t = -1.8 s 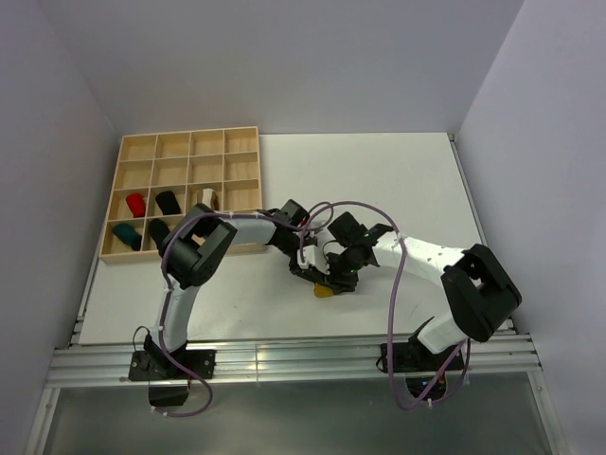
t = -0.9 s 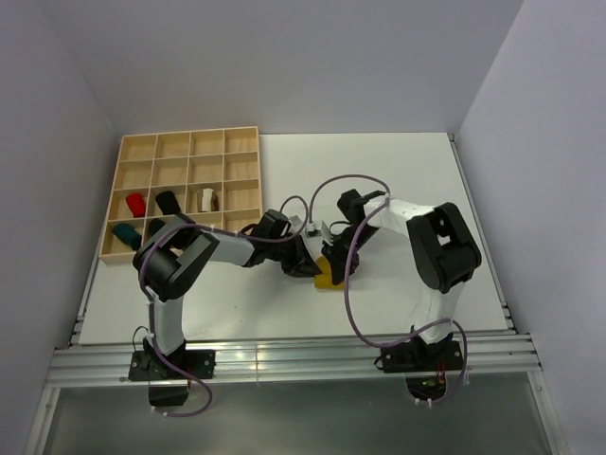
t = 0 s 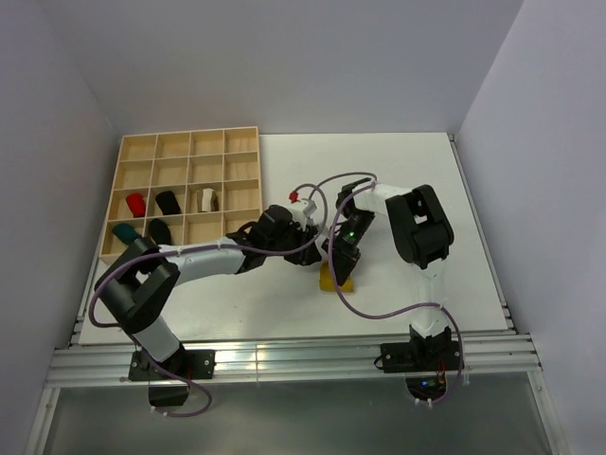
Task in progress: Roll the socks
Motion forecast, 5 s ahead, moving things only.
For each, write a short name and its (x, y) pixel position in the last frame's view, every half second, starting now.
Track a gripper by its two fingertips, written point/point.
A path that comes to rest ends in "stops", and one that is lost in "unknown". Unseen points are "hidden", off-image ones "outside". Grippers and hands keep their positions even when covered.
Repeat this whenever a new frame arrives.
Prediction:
yellow sock: (336, 277) (338, 279) (340, 280) (340, 281) (343, 281) (347, 279) (353, 277) (351, 277) (347, 281) (346, 286) (344, 289)
robot's left gripper: (314, 255)/(320, 257) (326, 274)/(332, 279) (330, 277)/(336, 282) (331, 278)/(338, 284) (338, 281)/(338, 281) (339, 280)/(339, 280) (347, 277)/(347, 277) (341, 278)/(341, 278) (341, 281)/(341, 281) (337, 288)/(337, 288) (337, 290)/(337, 290)
robot's right gripper: (339, 284)/(340, 282) (341, 286)/(342, 284) (342, 286)/(343, 285) (343, 286)/(344, 285) (346, 286)/(347, 285) (347, 283)/(352, 279) (355, 279)/(361, 274) (359, 266)/(365, 262) (364, 254)/(368, 250) (370, 270)/(374, 256) (354, 294)/(353, 274)

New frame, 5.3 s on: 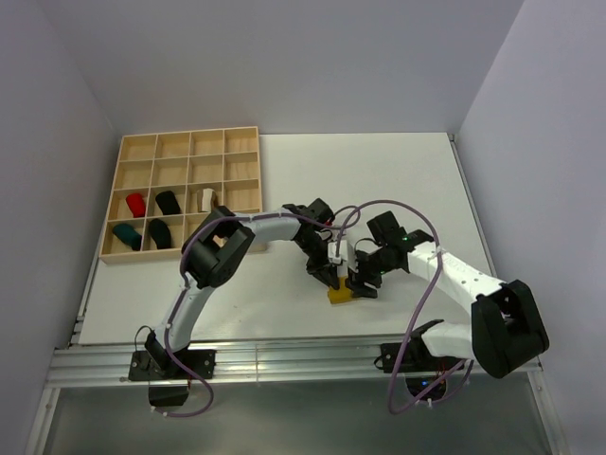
robot's left gripper: (337, 290)/(337, 290) (338, 291)/(338, 291) (332, 290)/(335, 288) (332, 286)/(335, 284) (326, 270)/(332, 268) (308, 261)/(315, 261) (328, 268)/(336, 275) (332, 278)/(339, 287) (342, 286)/(342, 286) stops
robot's right gripper: (351, 296)/(350, 276) (349, 297)/(349, 285) (345, 294)/(346, 288) (345, 293)/(345, 288) (344, 291)/(346, 288) (345, 290)/(346, 288) (345, 289)/(346, 287) (345, 289)/(346, 287) (347, 290)/(350, 287) (350, 282)/(356, 276) (365, 260)/(372, 253)

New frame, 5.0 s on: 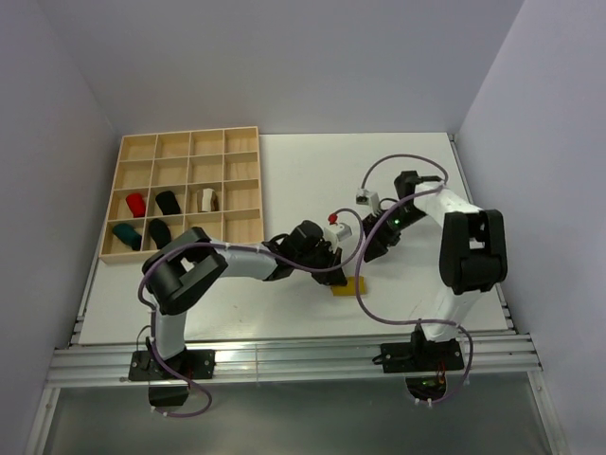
robot's left gripper: (345, 283)/(345, 283) (345, 282)/(345, 282) (347, 283)/(347, 283) (347, 283)/(347, 283) (347, 284)/(347, 284) (346, 289)/(346, 289) (343, 287)/(345, 287) (328, 266)/(331, 265) (303, 260)/(305, 259) (302, 264)/(313, 269) (319, 274)/(329, 290)
robot's right gripper: (364, 260)/(371, 253) (376, 264)/(384, 249) (368, 287)/(371, 263) (362, 300)/(362, 275) (356, 300)/(355, 274) (357, 302)/(357, 283) (356, 297)/(356, 289) (354, 292)/(354, 285) stops

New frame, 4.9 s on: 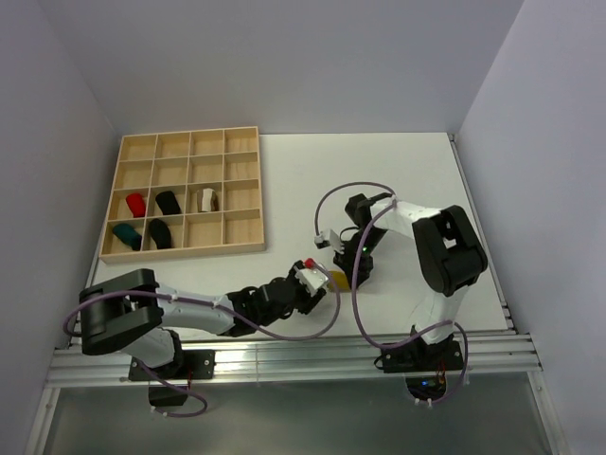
yellow sock: (343, 281) (345, 282) (347, 283) hidden hidden hidden hidden (198, 248) (200, 244) hidden hidden
robot's left gripper: (313, 274)/(325, 289) (335, 280)/(339, 299) (342, 275)/(346, 298) (345, 283)/(346, 292) (347, 286)/(348, 291) (342, 282)/(343, 287) (269, 218)/(274, 219) (189, 241)/(193, 241) (193, 237)/(197, 236) (206, 237)/(210, 236) (205, 236)/(211, 233)
robot's right gripper: (353, 288)/(353, 283) (354, 291)/(354, 286) (355, 292)/(355, 288) (356, 294)/(356, 290) (356, 298)/(358, 285) (365, 249)/(375, 231) (368, 226)/(386, 211) (366, 213)/(385, 198) (366, 219)/(386, 205) (367, 224)/(387, 209) (368, 225)/(388, 211)

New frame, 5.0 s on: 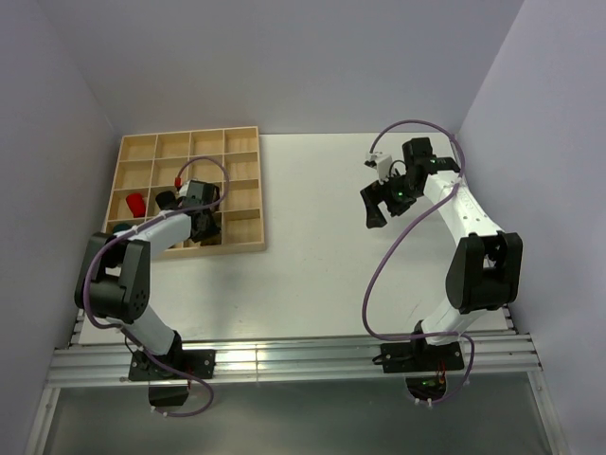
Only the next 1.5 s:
robot's left gripper: (205, 236)/(212, 233) (200, 240)/(215, 234) (194, 228)/(211, 222) (250, 173)/(267, 171)
robot's right gripper: (368, 225)/(388, 211) (368, 227)/(387, 212) (368, 224)/(388, 209) (371, 203)/(395, 187)

